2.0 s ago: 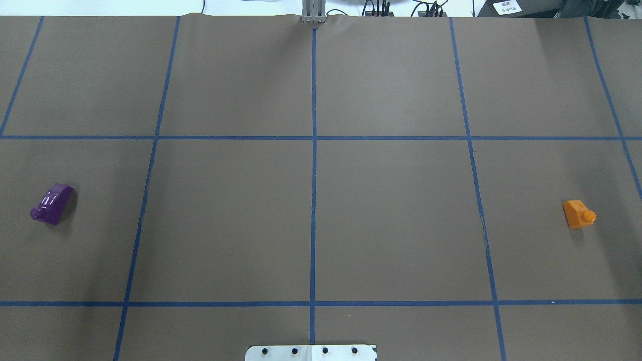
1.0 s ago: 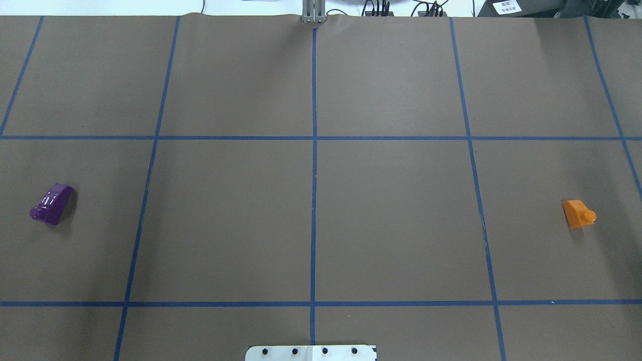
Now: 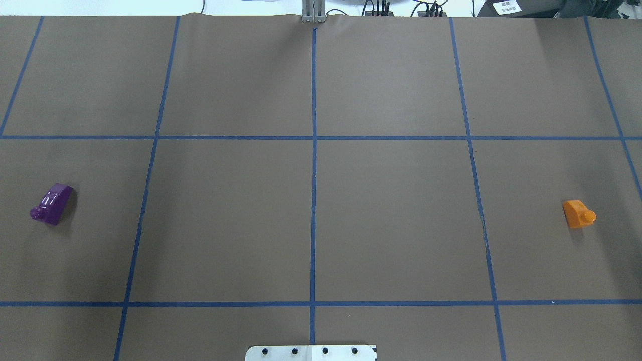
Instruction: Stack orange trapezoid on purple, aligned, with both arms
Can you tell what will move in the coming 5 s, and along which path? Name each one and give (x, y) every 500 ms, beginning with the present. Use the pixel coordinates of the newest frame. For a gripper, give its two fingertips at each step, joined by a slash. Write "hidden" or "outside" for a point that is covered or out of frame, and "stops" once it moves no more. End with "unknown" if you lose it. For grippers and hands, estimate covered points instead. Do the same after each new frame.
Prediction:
purple trapezoid block: (53, 204) (53, 204) (53, 204) (53, 204) (57, 203) (104, 198) (193, 190) (267, 189) (305, 193) (309, 193) (312, 193)
robot's left gripper: outside outside/(18, 194) (27, 213)/(60, 221) (32, 216)/(63, 225) (42, 221)/(58, 225) (77, 199)/(90, 201) (182, 192)/(196, 193) (272, 206)/(286, 206) (301, 211)/(315, 210) (308, 209)/(322, 209) (309, 211)/(323, 211)

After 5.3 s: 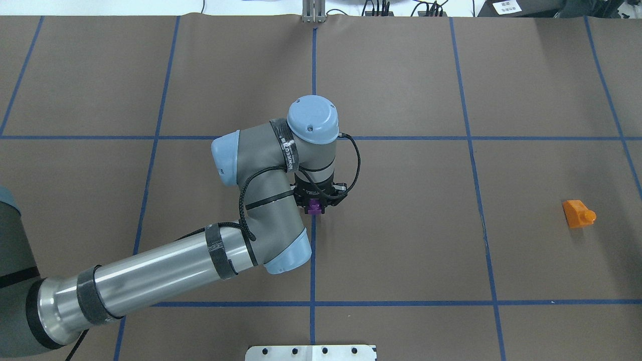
robot's left gripper: (308, 211)/(322, 211) (308, 212)/(321, 212) (308, 213)/(322, 213) (308, 213)/(324, 213) (299, 202)/(337, 201) (280, 183)/(321, 180) (258, 181)/(300, 178) stops
robot's right gripper: outside outside outside outside outside (618, 178)/outside (575, 193)/(610, 195) (567, 213)/(602, 214) (568, 222)/(601, 219) (565, 221)/(592, 218) (561, 217)/(586, 215)

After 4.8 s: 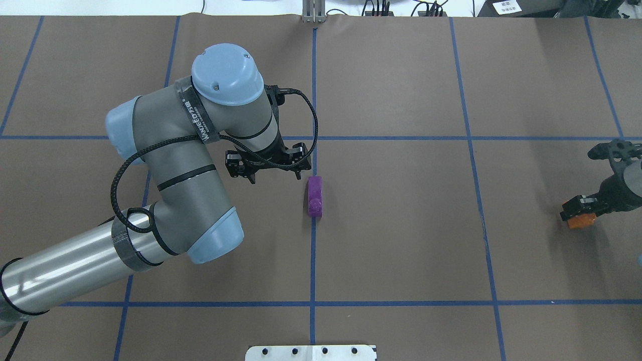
orange trapezoid block: (579, 214) (579, 214) (574, 209) (502, 172) (396, 174) (340, 182) (329, 187) (321, 192) (317, 196) (318, 200) (318, 201)
robot's left gripper: (256, 180)/(297, 177) (253, 181)/(295, 178) (253, 181)/(294, 177) (212, 181)/(254, 180) (163, 179)/(204, 181) (147, 178)/(188, 181) stops
robot's right gripper: (562, 218)/(588, 215) (562, 218)/(584, 215) (558, 211)/(571, 210) (496, 170)/(509, 169) (384, 176)/(398, 176) (328, 184)/(342, 183) (314, 195)/(328, 195) (306, 197)/(321, 196) (306, 201)/(321, 200) (309, 203)/(323, 201) (310, 205)/(324, 204)

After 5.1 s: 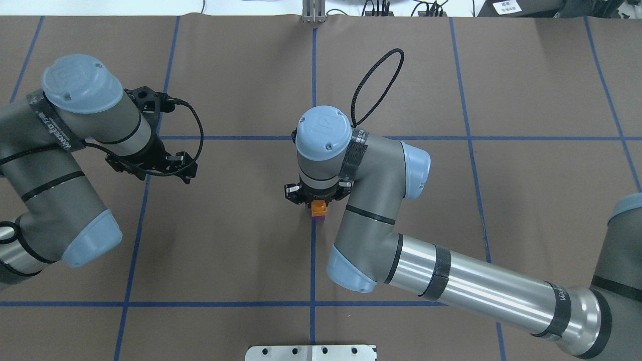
robot's left gripper: (146, 178)/(187, 181) (147, 178)/(188, 181) (147, 178)/(189, 181) (148, 178)/(189, 181) (148, 177)/(189, 180) (123, 164)/(165, 169) (49, 142)/(90, 149) outside outside outside outside
robot's right gripper: (310, 206)/(324, 204) (310, 206)/(324, 204) (310, 206)/(324, 205) (307, 206)/(326, 205) (297, 198)/(335, 195) (334, 178)/(374, 178) (459, 168)/(498, 164) (610, 150)/outside outside outside outside

